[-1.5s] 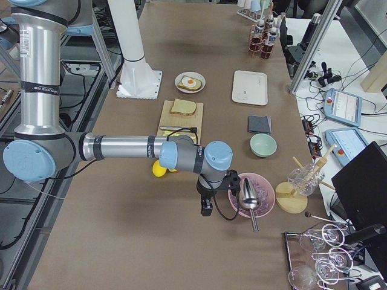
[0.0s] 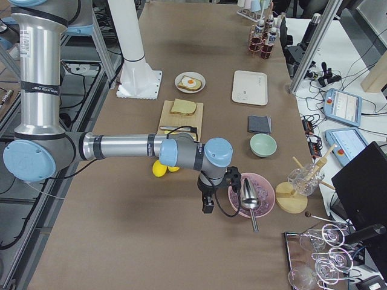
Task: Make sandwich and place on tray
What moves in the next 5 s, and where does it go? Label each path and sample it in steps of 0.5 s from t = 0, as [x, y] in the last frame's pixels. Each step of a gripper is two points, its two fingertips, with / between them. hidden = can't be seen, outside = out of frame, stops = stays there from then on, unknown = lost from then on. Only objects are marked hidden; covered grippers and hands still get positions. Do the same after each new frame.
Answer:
robot's left gripper: [215, 0]/[211, 4] outside/[212, 3] outside/[217, 1] outside outside [234, 6]/[230, 10] [233, 19]/[230, 22] [225, 35]/[222, 39] [224, 42]/[220, 46] stops
robot's right gripper: [202, 189]/[205, 210] [204, 188]/[206, 210] [207, 187]/[211, 208] [210, 183]/[215, 204] [218, 167]/[225, 187] [221, 134]/[225, 151] [219, 106]/[220, 121] [210, 99]/[207, 112] [195, 105]/[192, 117] [187, 108]/[184, 118] [185, 109]/[183, 117]

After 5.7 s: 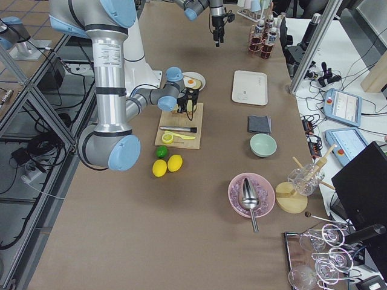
plain bread slice: [183, 107] [190, 97] [193, 89] [191, 81] [190, 75] [190, 77] stops
robot's left gripper: [222, 44]/[218, 48] [222, 44]/[218, 48] [222, 44]/[218, 48] [222, 44]/[218, 48] [222, 44]/[218, 48] [222, 44]/[218, 48] [222, 44]/[218, 48] [222, 44]/[218, 48] [223, 44]/[218, 48] [220, 46]/[216, 50] [215, 51]/[211, 54]
robot's right gripper: [185, 112]/[185, 112] [192, 105]/[192, 105] [197, 90]/[197, 91] [197, 77]/[196, 78] [190, 75]/[189, 75] [189, 77]/[189, 78] [191, 79]/[191, 79] [191, 82]/[191, 82] [192, 82]/[191, 87] [204, 83]/[201, 96] [217, 108]/[216, 122]

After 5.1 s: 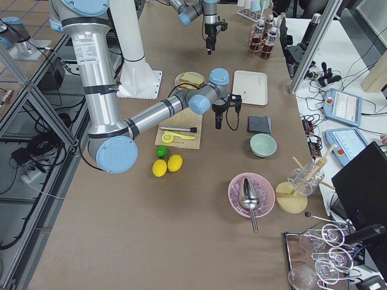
plain bread slice: [192, 79] [192, 79] [192, 79] [192, 79] [192, 79] [192, 79] [192, 79] [192, 79] [195, 78] [204, 75] [224, 69]
round white plate: [190, 82] [190, 82] [190, 82] [190, 82] [190, 82] [190, 82] [190, 82] [190, 82] [193, 81] [202, 78] [221, 72]
bread slice with fried egg: [190, 83] [190, 83] [190, 83] [190, 83] [190, 83] [190, 83] [190, 83] [190, 83] [193, 82] [202, 79] [222, 73]
robot's left gripper: [214, 52]/[210, 56] [209, 56]/[205, 61] [201, 62]/[198, 66] [200, 69]/[196, 72] [198, 72]/[196, 74] [196, 73]/[194, 75] [194, 75]/[193, 76] [194, 75]/[193, 76] [195, 76]/[195, 76] [205, 70]/[205, 70] [224, 64]/[224, 64]
robot's right gripper: [219, 115]/[218, 128] [223, 149]/[226, 165] [214, 173]/[219, 193] [211, 183]/[214, 205] [211, 183]/[215, 205] [211, 184]/[214, 206] [211, 184]/[214, 206] [211, 185]/[214, 207] [211, 185]/[214, 207] [211, 186]/[214, 208] [207, 191]/[209, 213]

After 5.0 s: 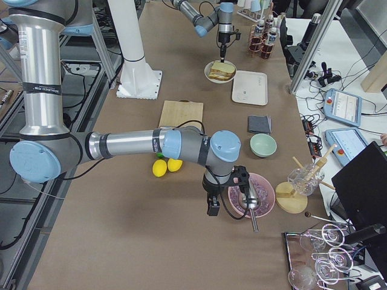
plain bread slice: [223, 68] [240, 73] [250, 77] [252, 80] [255, 83] stops
round white plate: [220, 71] [237, 76] [247, 80] [249, 83] [251, 86] stops
bread slice with fried egg: [221, 72] [238, 77] [248, 81] [250, 84] [252, 88] stops
robot's left gripper: [223, 64]/[223, 64] [240, 66]/[240, 66] [250, 72]/[250, 72] [251, 74]/[251, 74] [252, 73]/[252, 76] [250, 65]/[250, 70] [237, 51]/[237, 54] [228, 27]/[226, 31] [227, 2]/[223, 8] outside outside
robot's right gripper: [208, 191]/[210, 213] [204, 194]/[206, 217] [205, 194]/[207, 217] [206, 194]/[208, 216] [205, 194]/[207, 217] [206, 194]/[208, 216] [206, 194]/[208, 216] [205, 195]/[206, 217] [203, 195]/[205, 218] [202, 197]/[204, 219] [198, 200]/[199, 222]

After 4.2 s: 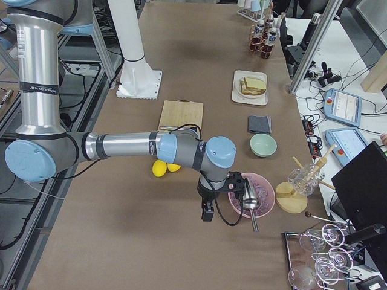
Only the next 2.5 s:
robot's right gripper: [203, 196]/[204, 218] [201, 198]/[202, 220] [197, 200]/[197, 223] [196, 199]/[195, 222] [197, 206]/[197, 229] [198, 204]/[199, 227]

